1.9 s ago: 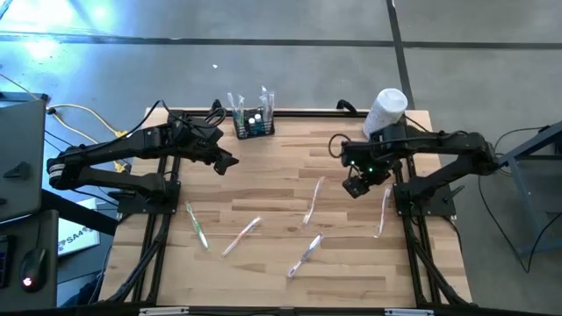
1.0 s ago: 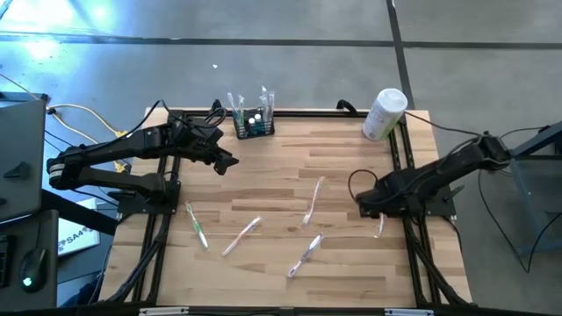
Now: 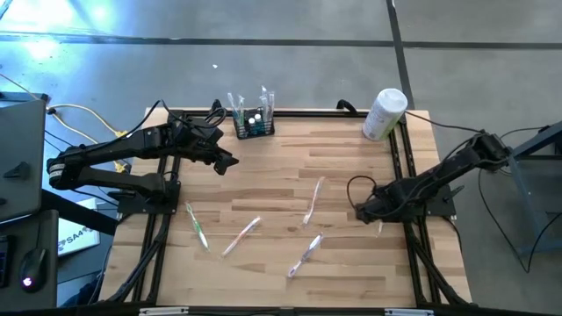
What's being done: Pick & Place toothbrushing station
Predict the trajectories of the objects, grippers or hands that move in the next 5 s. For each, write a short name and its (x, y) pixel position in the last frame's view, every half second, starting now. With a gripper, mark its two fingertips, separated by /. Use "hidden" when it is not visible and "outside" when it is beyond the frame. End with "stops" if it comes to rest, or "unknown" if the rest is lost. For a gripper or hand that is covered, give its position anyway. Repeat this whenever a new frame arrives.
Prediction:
wrapped pale pink toothbrush: (384, 212) (384, 211) (382, 211) (380, 211) (378, 211) (370, 207) (341, 187) (312, 168) (297, 160) (291, 161) (285, 161)
robot's left gripper: (232, 155)/(238, 161) (235, 157)/(242, 163) (236, 157)/(242, 163) (236, 159)/(243, 165) (241, 160)/(246, 166) (241, 164)/(246, 170) (250, 160)/(253, 167) (262, 164)/(258, 175) (268, 158)/(267, 169) (283, 151)/(282, 163) (285, 150)/(285, 162)
robot's right gripper: (371, 219)/(383, 220) (378, 212)/(391, 213) (377, 214)/(390, 215) (373, 218)/(386, 218) (376, 216)/(377, 216) (372, 215)/(373, 214) (348, 193)/(348, 192) (303, 174)/(304, 173) (289, 184)/(289, 183) (286, 176)/(286, 175) (285, 174)/(285, 173)

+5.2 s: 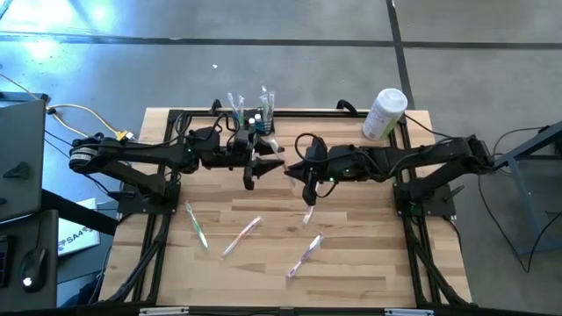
wrapped pale pink toothbrush: (283, 162) (282, 159) (281, 156) (267, 140) (231, 103) (227, 96) (231, 97) (235, 101) (237, 107) (239, 110) (239, 111)
robot's left gripper: (285, 150)/(285, 162) (285, 156)/(285, 157) (285, 156)/(285, 157) (271, 128)/(271, 128) (235, 97)/(236, 97) (225, 90)/(225, 90) (232, 89)/(233, 89) (234, 94)/(234, 94) (236, 100)/(236, 100) (241, 103)/(241, 104) (242, 105)/(243, 106)
robot's right gripper: (285, 173)/(285, 172) (285, 173)/(285, 172) (287, 176)/(290, 164) (308, 156)/(317, 138) (322, 150)/(329, 133) (320, 136)/(327, 120) (322, 124)/(330, 109) stops

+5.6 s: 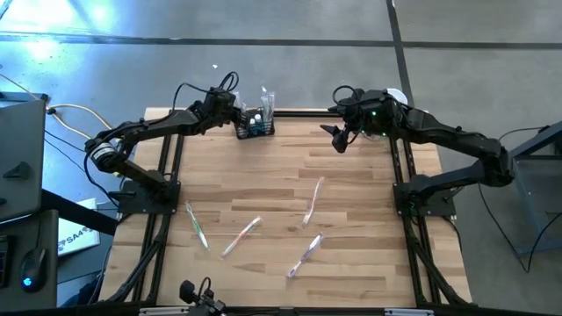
robot's left gripper: (241, 109)/(243, 110) (243, 111)/(244, 112) (243, 112)/(244, 113) (241, 106)/(243, 107) (240, 108)/(242, 109) (242, 109)/(244, 110) (240, 108)/(245, 110) (233, 102)/(238, 105) (237, 156)/(237, 161) (228, 206)/(227, 211) (200, 218)/(206, 220)
robot's right gripper: (320, 126)/(327, 111) (320, 126)/(327, 111) (320, 126)/(327, 111) (320, 126)/(327, 111) (320, 126)/(327, 111) (323, 126)/(330, 111) (322, 129)/(329, 114) (320, 128)/(326, 113) (319, 126)/(325, 111) (318, 139)/(322, 124) (318, 154)/(321, 139)

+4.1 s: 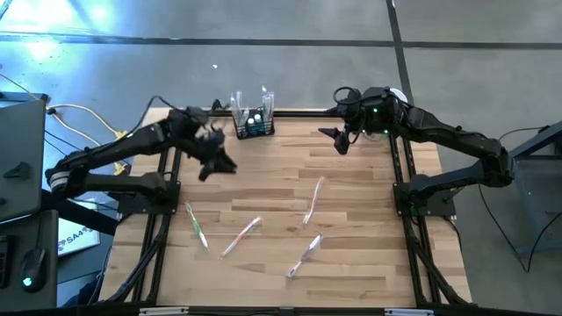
wrapped green toothbrush: (198, 226) (198, 226) (198, 226) (198, 226) (198, 226) (198, 226) (198, 226) (199, 226) (200, 227) (202, 226) (209, 218)
robot's left gripper: (237, 168)/(236, 173) (221, 213)/(221, 218) (201, 218)/(208, 220) (202, 232)/(209, 234) (193, 231)/(201, 231) (196, 233)/(203, 232) (194, 232)/(201, 232) (195, 229)/(202, 229) (198, 233)/(203, 233) (201, 230)/(201, 230) (208, 224)/(208, 224)
robot's right gripper: (318, 129)/(323, 113) (319, 142)/(323, 127) (318, 155)/(321, 141) (317, 155)/(320, 141) (310, 150)/(313, 136) stops

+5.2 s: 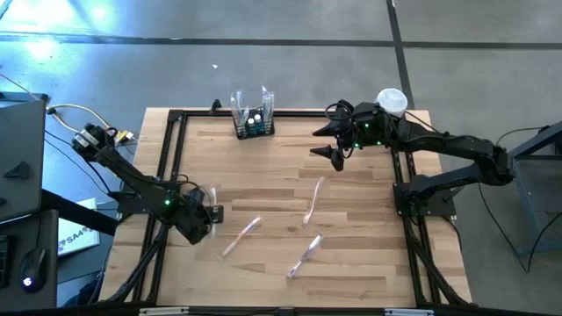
wrapped green toothbrush: (213, 213) (233, 189) (251, 165) (260, 146) (273, 138) (287, 138) (298, 137) stops
robot's left gripper: (214, 217)/(215, 217) (235, 194)/(235, 194) (256, 169)/(256, 169) (258, 154)/(258, 154) (280, 144)/(280, 144) (293, 141)/(293, 142) (297, 143)/(297, 144) stops
robot's right gripper: (310, 150)/(312, 135) (310, 154)/(311, 139) (310, 153)/(311, 140) (303, 143)/(302, 128) (303, 140)/(302, 125) (301, 142)/(302, 126) (301, 138)/(303, 122) (301, 138)/(303, 122) (295, 139)/(296, 128) (295, 133)/(295, 132) (295, 133)/(295, 133)

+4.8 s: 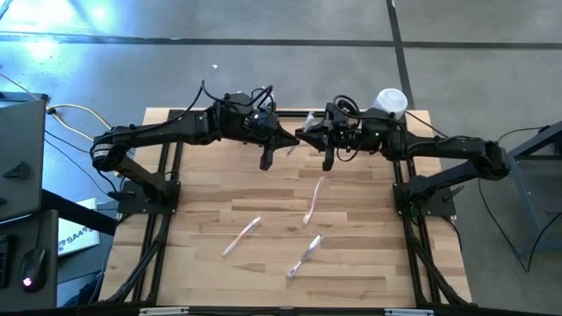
wrapped green toothbrush: (299, 134) (299, 134) (300, 136) (301, 133) (290, 114) (277, 104) (270, 102) (268, 106) (268, 110) stops
robot's left gripper: (299, 142)/(299, 142) (299, 142)/(299, 143) (300, 138)/(300, 142) (295, 136)/(295, 148) (254, 124)/(259, 138) (234, 134)/(242, 145) (231, 137)/(240, 147) stops
robot's right gripper: (295, 133)/(295, 132) (295, 134)/(295, 133) (295, 135)/(295, 134) (296, 131)/(296, 130) (285, 112)/(286, 112) (268, 98)/(268, 97) (266, 96)/(266, 96) (264, 99)/(264, 99) (264, 106)/(264, 106) stops

